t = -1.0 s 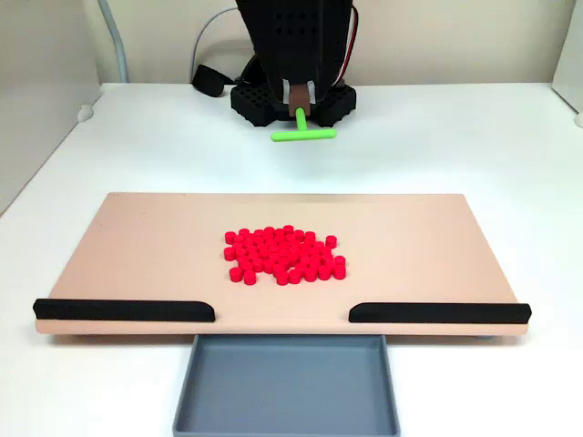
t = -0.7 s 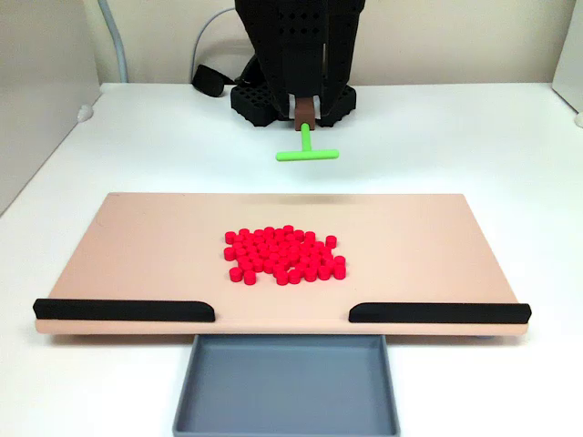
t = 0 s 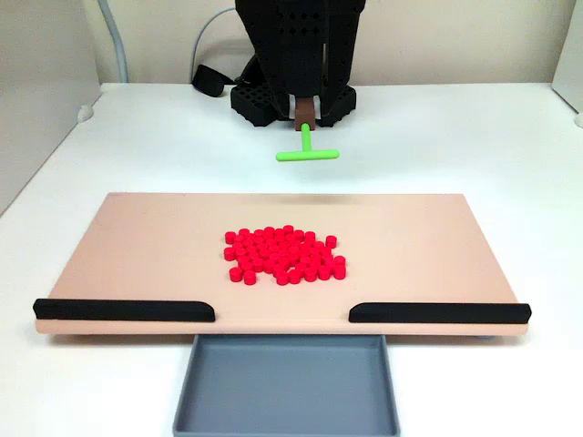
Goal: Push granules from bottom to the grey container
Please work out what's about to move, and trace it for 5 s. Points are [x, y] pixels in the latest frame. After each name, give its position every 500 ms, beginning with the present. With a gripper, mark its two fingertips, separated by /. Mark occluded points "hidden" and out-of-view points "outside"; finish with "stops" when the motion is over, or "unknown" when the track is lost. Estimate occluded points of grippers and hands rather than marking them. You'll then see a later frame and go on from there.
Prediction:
green T-shaped pusher with brown handle: [306, 133] [306, 133] [306, 133] [297, 138] [289, 143] [284, 157] [279, 174] [287, 183] [290, 185] [290, 194] [290, 201]
black robot gripper: [291, 117]/[318, 117] [291, 117]/[318, 117] [291, 117]/[318, 117] [283, 121]/[310, 121] [275, 125]/[302, 125] [270, 139]/[298, 139] [267, 156]/[294, 156] [274, 164]/[301, 164] [276, 166]/[303, 166] [276, 174]/[303, 174] [276, 182]/[303, 182]

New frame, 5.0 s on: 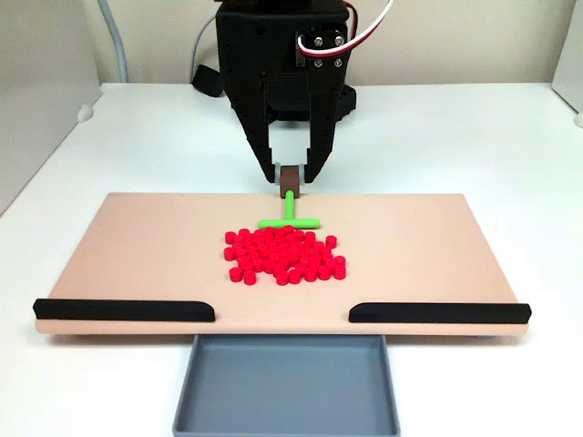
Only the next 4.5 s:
green T-shaped pusher with brown handle: [290, 201] [290, 202] [290, 207] [289, 219] [291, 229] [294, 218] [297, 139] [297, 116] [295, 111] [293, 106]
pile of red granules: [284, 255] [284, 255] [284, 256] [283, 264] [285, 270] stops
black robot gripper: [276, 182]/[303, 182] [276, 184]/[303, 184] [276, 188]/[303, 188] [275, 200]/[303, 200] [277, 209]/[305, 209] [278, 197]/[308, 197] [282, 124]/[312, 124] [281, 102]/[311, 102] [280, 96]/[309, 96] [279, 90]/[307, 90]

